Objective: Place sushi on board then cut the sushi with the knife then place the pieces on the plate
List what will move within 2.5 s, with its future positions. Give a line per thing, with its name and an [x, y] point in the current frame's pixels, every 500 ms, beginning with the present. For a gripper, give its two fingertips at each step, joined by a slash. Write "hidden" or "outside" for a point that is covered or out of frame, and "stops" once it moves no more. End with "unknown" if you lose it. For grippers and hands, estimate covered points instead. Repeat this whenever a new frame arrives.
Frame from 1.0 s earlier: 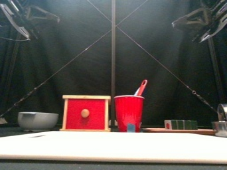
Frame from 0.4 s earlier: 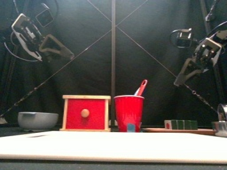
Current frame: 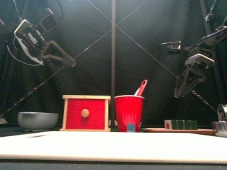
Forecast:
green toy sushi roll: [181, 125] [181, 125] [181, 125] [182, 125] [180, 106] [178, 98]
right gripper: [181, 97]/[176, 97] [184, 115]/[176, 112] [187, 128]/[176, 124] [185, 128]/[181, 126] [179, 105]/[178, 103] [175, 96]/[175, 95]

